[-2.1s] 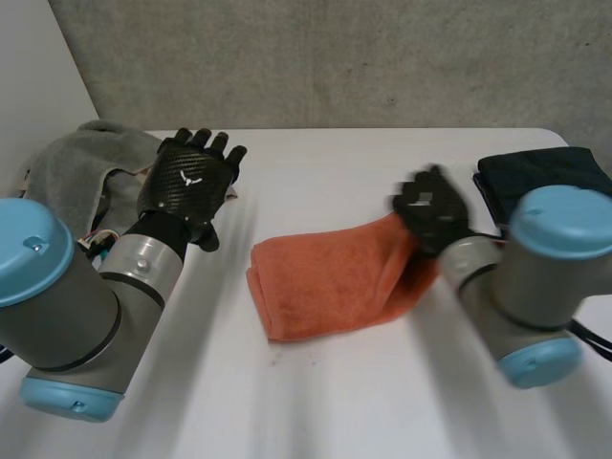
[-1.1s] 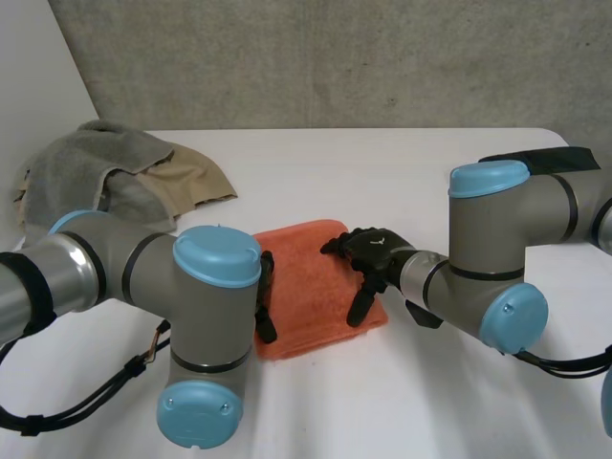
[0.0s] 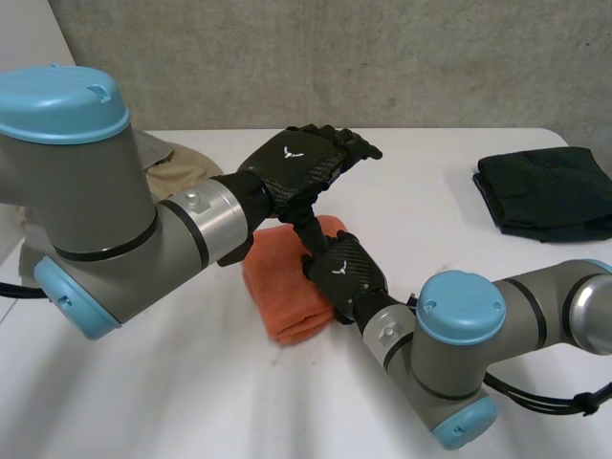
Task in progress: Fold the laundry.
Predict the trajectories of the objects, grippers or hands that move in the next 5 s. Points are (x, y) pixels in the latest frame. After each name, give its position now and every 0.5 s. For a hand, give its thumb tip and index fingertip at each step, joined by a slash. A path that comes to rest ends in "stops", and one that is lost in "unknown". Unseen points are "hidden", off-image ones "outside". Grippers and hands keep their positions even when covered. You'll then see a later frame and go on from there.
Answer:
orange towel: (304, 280) (407, 140) (545, 154) (579, 145) (574, 154) (565, 171) (560, 182) stops
gray towel: (91, 199) (91, 199) (91, 199) (91, 199) (91, 199) (91, 199) (129, 192) (225, 175) (287, 212) (294, 285) (293, 283)
left robot hand: (321, 251)/(379, 156) (303, 224)/(356, 126) (302, 232)/(354, 133) (310, 239)/(364, 140) (239, 205)/(278, 105) (148, 160)/(167, 61) (129, 132)/(139, 42) (216, 129)/(234, 63) (259, 177)/(284, 112) (232, 276)/(252, 188) (256, 325)/(263, 243)
right robot hand: (337, 314)/(307, 265) (434, 144)/(416, 96) (574, 174)/(561, 137) (610, 164)/(608, 123) (569, 154)/(556, 95) (515, 148)/(485, 71) (485, 168)/(443, 79) (490, 223)/(445, 136) (485, 259)/(440, 174) (450, 270)/(411, 198) (408, 251)/(388, 217)

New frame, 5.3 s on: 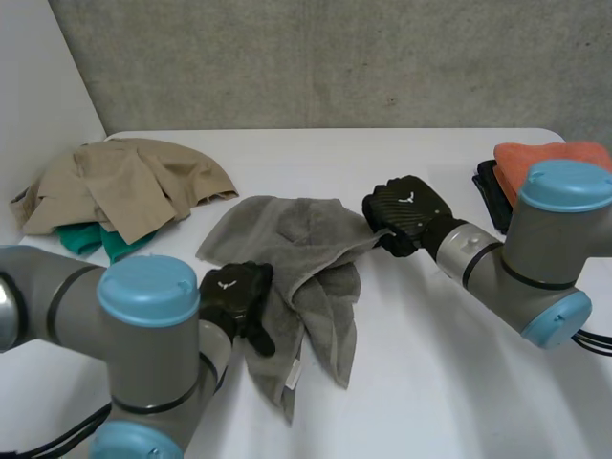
gray towel: (292, 282) (346, 265) (376, 260) (379, 269) (362, 235) (398, 221) (436, 209) (420, 203) (342, 230) (305, 269) (311, 281)
left robot hand: (269, 352)/(270, 273) (244, 260)/(251, 205) (254, 273)/(263, 209) (297, 359)/(307, 298) (227, 215)/(227, 185) (238, 204)/(242, 148) (252, 199)/(260, 116) (297, 218)/(299, 161) (271, 234)/(274, 202) (229, 256)/(237, 215) (231, 271)/(238, 234)
right robot hand: (384, 240)/(375, 228) (431, 166)/(413, 142) (454, 151)/(433, 124) (454, 192)/(439, 170) (497, 160)/(487, 141) (481, 138)/(467, 114) (462, 116)/(444, 87) (451, 96)/(428, 59) (450, 148)/(433, 121) (447, 222)/(438, 209) (448, 239)/(441, 225)

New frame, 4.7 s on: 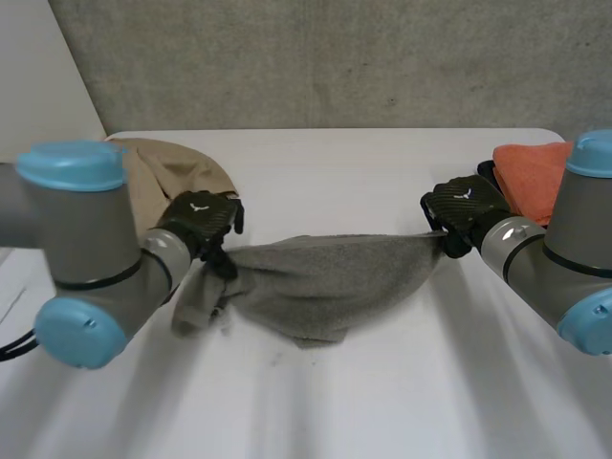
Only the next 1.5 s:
gray towel: (308, 283) (313, 280) (324, 251) (339, 89)
left robot hand: (231, 274)/(239, 230) (231, 268)/(237, 236) (200, 203)/(205, 176) outside
right robot hand: (445, 244)/(437, 230) (451, 235)/(443, 221) (493, 166)/(481, 149) outside

